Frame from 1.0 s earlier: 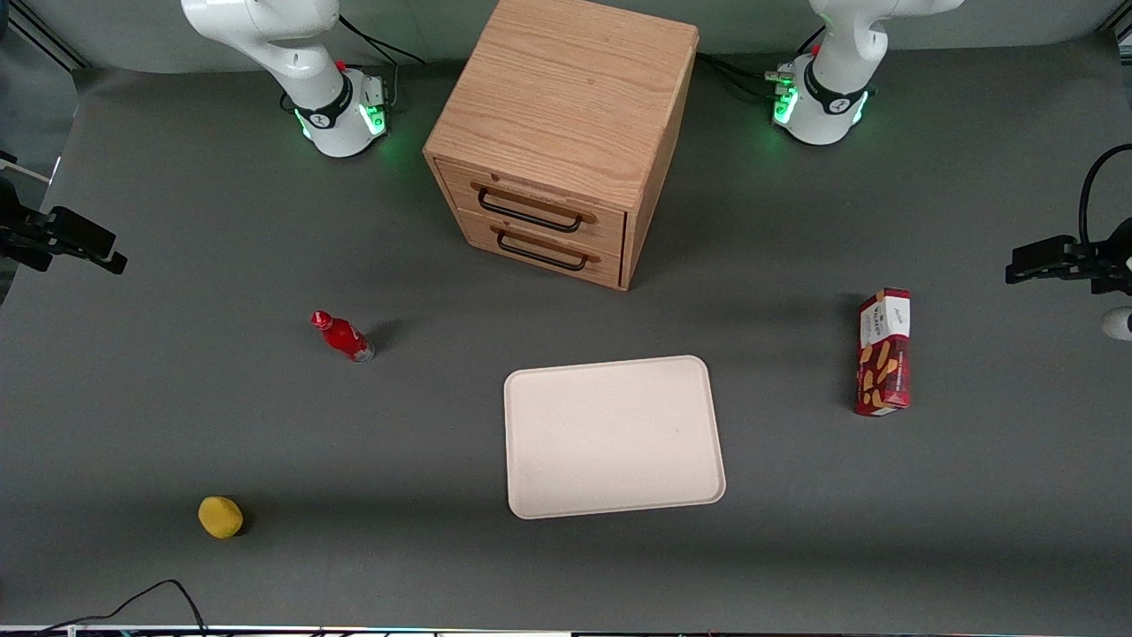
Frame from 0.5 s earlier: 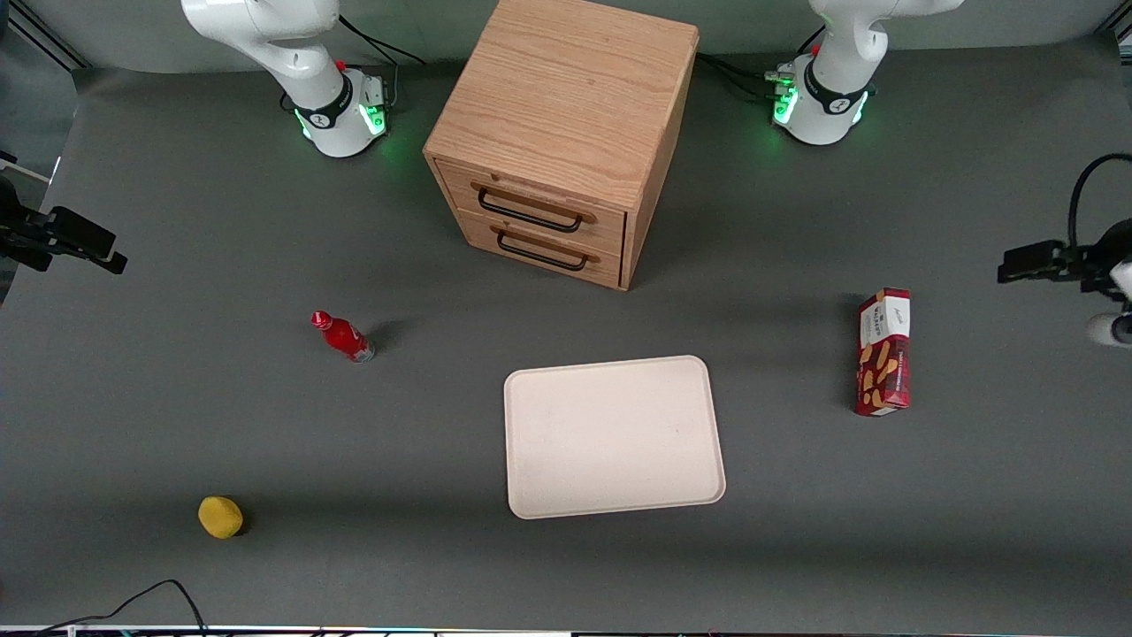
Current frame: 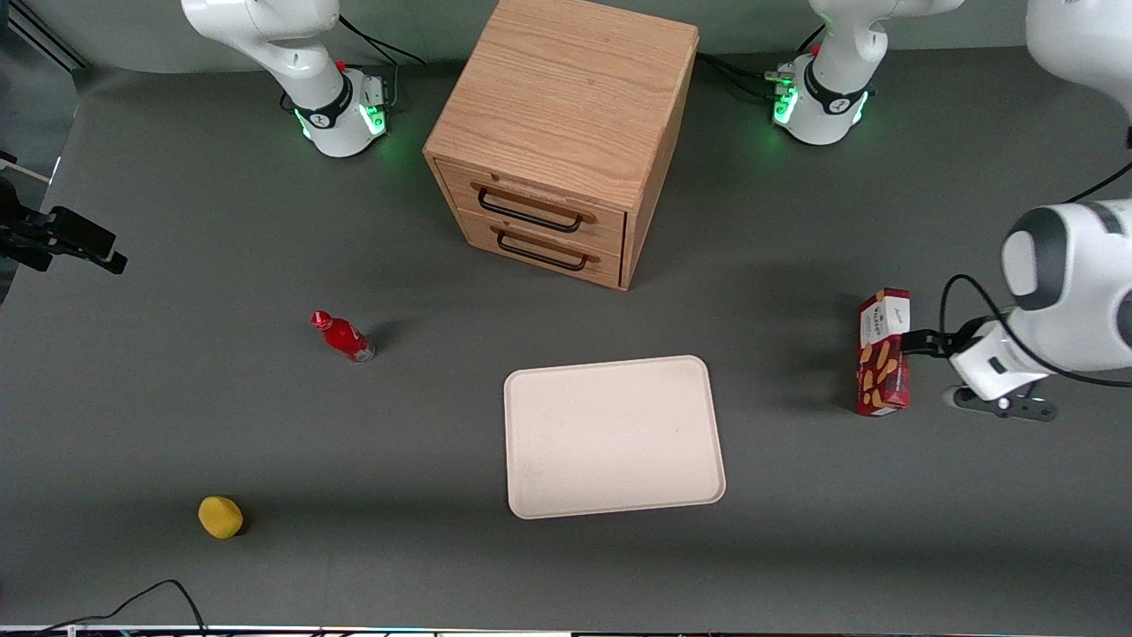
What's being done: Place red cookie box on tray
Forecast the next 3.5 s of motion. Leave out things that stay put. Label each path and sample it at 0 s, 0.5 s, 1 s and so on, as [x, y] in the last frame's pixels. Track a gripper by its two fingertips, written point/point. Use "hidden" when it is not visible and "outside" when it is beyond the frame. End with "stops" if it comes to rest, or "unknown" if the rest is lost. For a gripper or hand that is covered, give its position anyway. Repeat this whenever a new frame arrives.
red cookie box: [883, 352] [882, 352] [867, 340] [852, 328] [811, 341] [724, 401] [696, 421] [697, 421]
right gripper: [898, 347]/[904, 336] [868, 343]/[874, 331] [856, 334]/[860, 319] [843, 325]/[847, 307] [802, 338]/[806, 321] [709, 395]/[712, 384] [707, 396]/[711, 386] [861, 314]/[862, 296]

